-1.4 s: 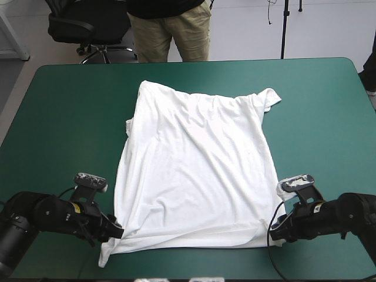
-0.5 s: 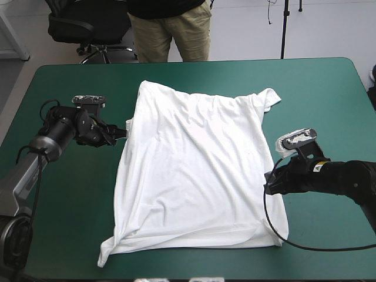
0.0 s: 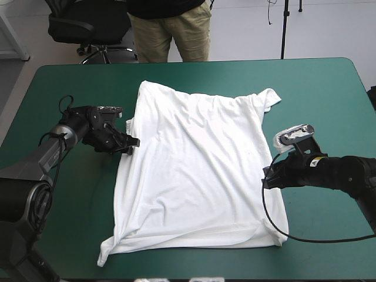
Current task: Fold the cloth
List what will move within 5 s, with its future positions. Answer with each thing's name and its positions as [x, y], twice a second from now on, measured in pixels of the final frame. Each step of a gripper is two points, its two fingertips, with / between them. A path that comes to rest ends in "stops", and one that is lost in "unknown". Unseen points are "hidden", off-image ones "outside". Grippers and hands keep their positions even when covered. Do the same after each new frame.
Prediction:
white T-shirt: [197, 173] [197, 173] [196, 173] [196, 173] [193, 158] [194, 118] [197, 95] [197, 97] [197, 100] [198, 112] [197, 139]
left gripper: [135, 144]/[130, 154] [134, 144]/[131, 151] [134, 144]/[132, 149] [134, 143]/[133, 146] [128, 118]/[127, 118] [102, 75]/[100, 71] [90, 65]/[87, 61] [105, 85]/[103, 82] [121, 104]/[119, 102] [122, 132]/[121, 130] [111, 171]/[110, 169]
right gripper: [269, 186]/[265, 170] [263, 169]/[261, 158] [258, 152]/[258, 146] [255, 139]/[255, 136] [263, 122]/[263, 119] [292, 92]/[292, 88] [305, 88]/[306, 83] [287, 99]/[287, 96] [268, 111]/[268, 108] [267, 139]/[267, 136] [279, 181]/[280, 178]

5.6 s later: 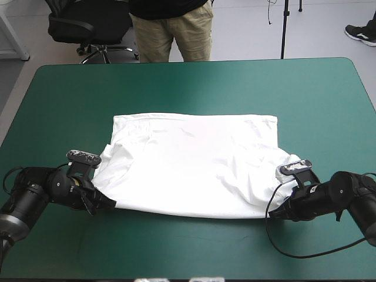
left gripper: [106, 206]/[105, 203] [108, 197]/[107, 189] [110, 186]/[109, 171] [110, 186]/[110, 170] [109, 187]/[110, 171] [101, 175]/[102, 158] [96, 181]/[95, 165] [92, 170]/[90, 156] [98, 157]/[106, 147] [102, 157]/[107, 150] [105, 154]/[108, 149]
right gripper: [279, 216]/[280, 213] [285, 197]/[288, 190] [293, 174]/[298, 161] [295, 168]/[296, 161] [296, 161]/[297, 158] [257, 155]/[257, 152] [233, 165]/[232, 160] [240, 163]/[236, 149] [245, 171]/[237, 153] stops

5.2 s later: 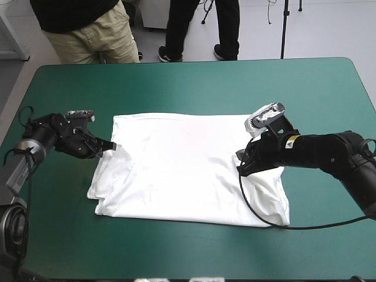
left gripper: [106, 151]/[108, 148] [113, 140]/[115, 138] [140, 158]/[142, 156] [138, 175]/[140, 171] [113, 196]/[113, 181] [108, 215]/[111, 200] [118, 211]/[120, 202] [119, 208]/[120, 205] [119, 208]/[120, 205] [112, 210]/[113, 207] [107, 201]/[107, 198]
right gripper: [244, 172]/[237, 155] [247, 173]/[240, 155] [269, 183]/[269, 164] [276, 204]/[278, 185] [285, 227]/[288, 208] [284, 228]/[287, 210] [283, 229]/[286, 210] [280, 232]/[282, 214] [274, 226]/[275, 220] [278, 232]/[279, 228] [284, 226]/[284, 223]

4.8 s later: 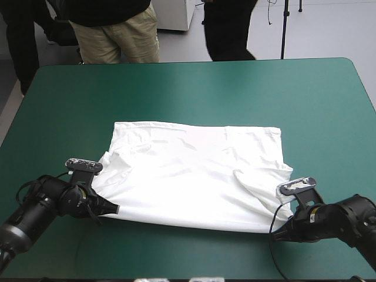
white T-shirt: [196, 177] [196, 162] [192, 153] [191, 149] [192, 147] [192, 146] [192, 146] [193, 146] [189, 141] [169, 137] [149, 141]
left gripper: [107, 212]/[107, 209] [108, 182]/[108, 179] [125, 147]/[126, 144] [130, 133]/[131, 131] [139, 129]/[142, 122] [160, 132]/[166, 123] [184, 147]/[188, 145] [184, 147]/[188, 145] [176, 133]/[179, 130] [125, 117]/[120, 96] [76, 129]/[68, 96]
right gripper: [282, 237]/[283, 233] [286, 208]/[286, 205] [273, 160]/[273, 157] [271, 135]/[272, 132] [283, 128]/[284, 120] [294, 132]/[295, 117] [282, 141]/[282, 128] [273, 147]/[273, 141] [261, 129]/[261, 126] [195, 120]/[194, 116] [130, 130]/[129, 126]

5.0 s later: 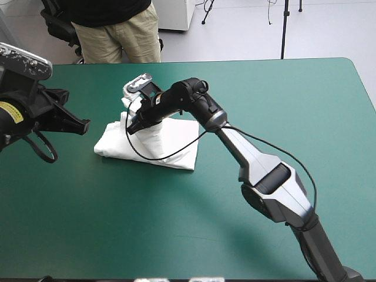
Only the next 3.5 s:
white T-shirt: [149, 140] [147, 142] [147, 142] [147, 142] [147, 142] [147, 142] [224, 133] [309, 138]
left gripper: [76, 129]/[68, 96] [77, 131]/[68, 100] [79, 134]/[69, 104] [81, 135]/[70, 106] [82, 136]/[72, 106] stops
right gripper: [132, 129]/[131, 126] [113, 137]/[112, 133] [123, 126]/[119, 120] [159, 115]/[154, 102] [191, 143]/[189, 131] [185, 149]/[185, 144] [255, 129]/[255, 126] [340, 137]/[340, 133]

